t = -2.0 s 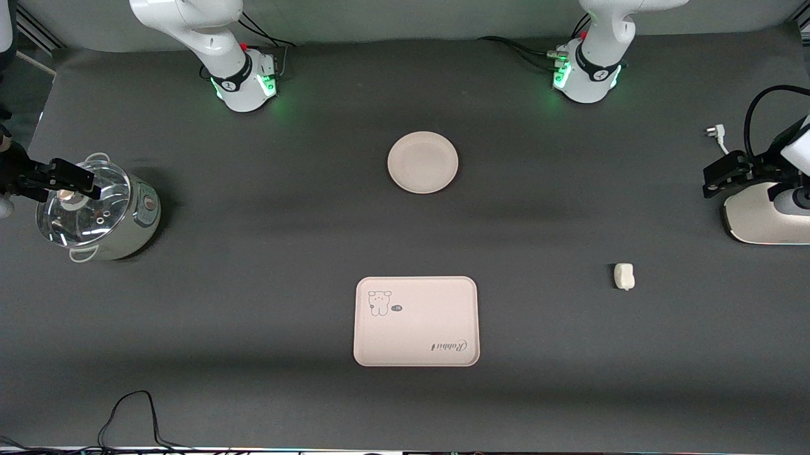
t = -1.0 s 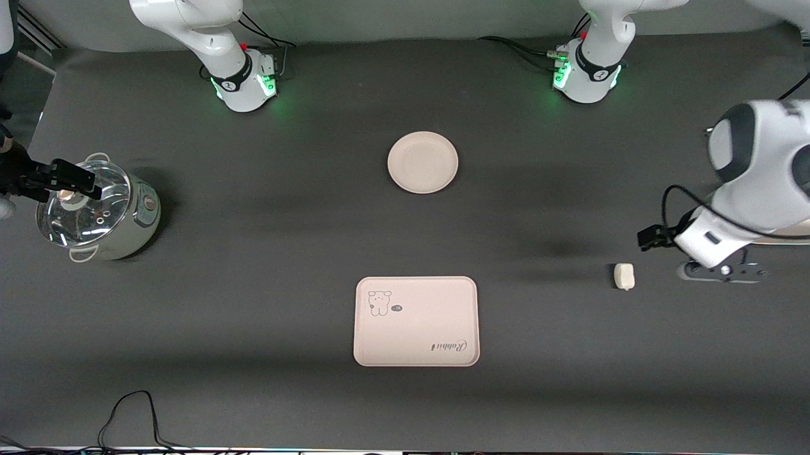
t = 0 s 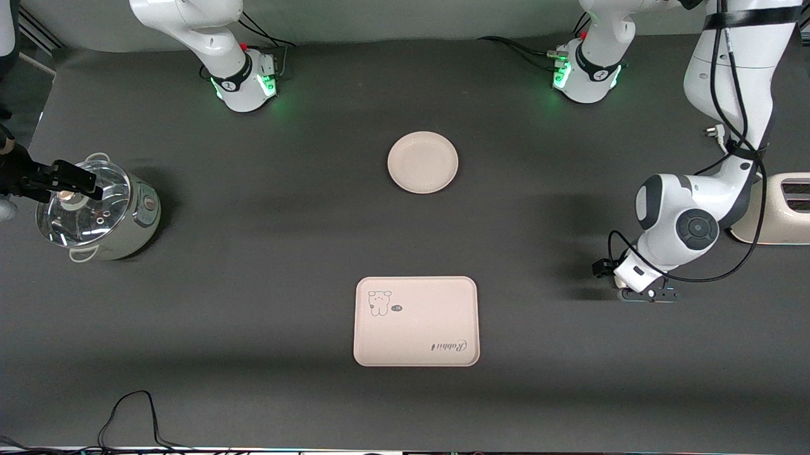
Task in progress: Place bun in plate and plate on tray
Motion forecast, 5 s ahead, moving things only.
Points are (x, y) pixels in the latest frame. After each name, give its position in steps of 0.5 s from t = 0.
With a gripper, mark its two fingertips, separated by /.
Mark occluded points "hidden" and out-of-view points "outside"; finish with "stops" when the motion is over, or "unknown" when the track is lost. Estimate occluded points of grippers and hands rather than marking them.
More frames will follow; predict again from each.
robot's left gripper: (600, 275)/(634, 275) (611, 274)/(621, 275) (580, 233)/(583, 234) (463, 180)/(467, 180) (413, 168)/(416, 168) (408, 173)/(425, 171) (406, 172)/(437, 167) (409, 173)/(440, 168) (409, 173)/(439, 168) (417, 185)/(450, 180) (515, 227)/(560, 226)
robot's right gripper: (51, 198)/(99, 196) (51, 198)/(99, 196) (50, 198)/(99, 196) (50, 198)/(98, 196) (49, 198)/(98, 196) (49, 198)/(98, 196) (49, 198)/(98, 196) (50, 198)/(98, 196) (50, 198)/(98, 196) (51, 198)/(99, 196) (87, 199)/(134, 193)

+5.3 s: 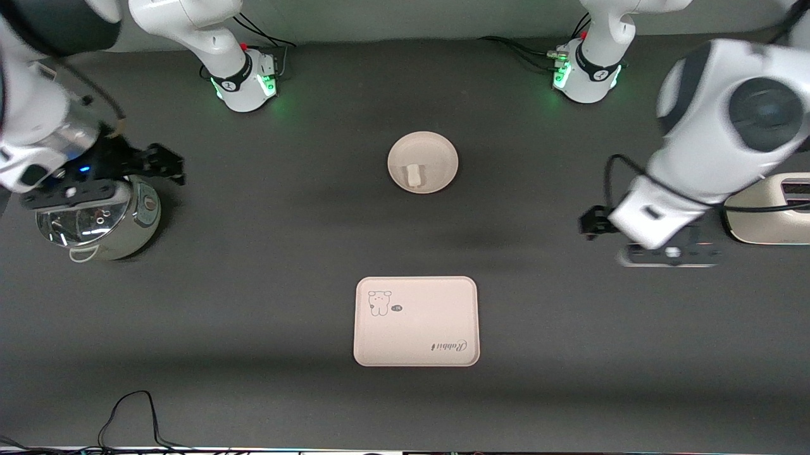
robot's left gripper: (592, 235)/(643, 235) (688, 212)/(747, 210) (709, 184)/(768, 182) (702, 184)/(760, 183) stops
robot's right gripper: (134, 187)/(182, 180) (282, 124)/(330, 120) (332, 91)/(378, 85) (350, 121)/(390, 115) (350, 150)/(384, 146) (367, 168)/(398, 164) (371, 169)/(401, 166) (372, 169)/(400, 166) (379, 169)/(394, 168) (385, 169)/(389, 169) (388, 166)/(390, 166)

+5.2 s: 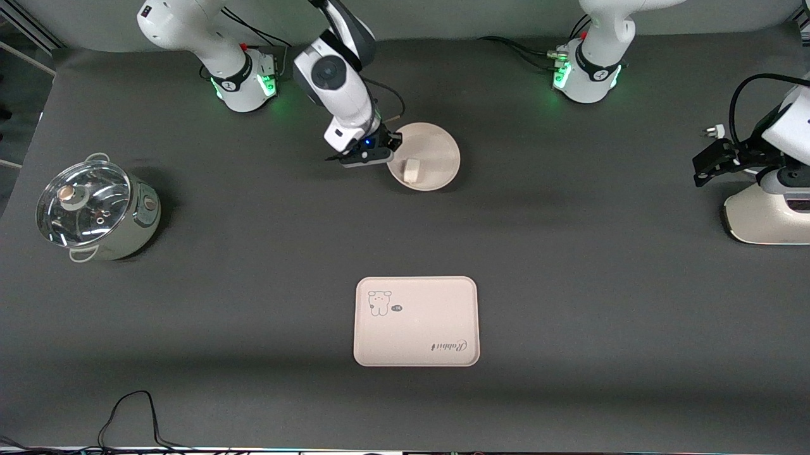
small white bun: (411, 171) (406, 180) (408, 229) (411, 293) (407, 329) stops
round cream plate: (423, 157) (419, 166) (424, 214) (429, 278) (425, 314) stops
robot's right gripper: (387, 158)/(388, 158) (385, 140)/(386, 139) (380, 214)/(382, 214) (380, 295)/(382, 295) (384, 313)/(386, 314) (388, 309)/(389, 310) (378, 309)/(397, 313) (353, 296)/(388, 302) (209, 247)/(250, 251) (70, 212)/(117, 209) (52, 213)/(101, 211)

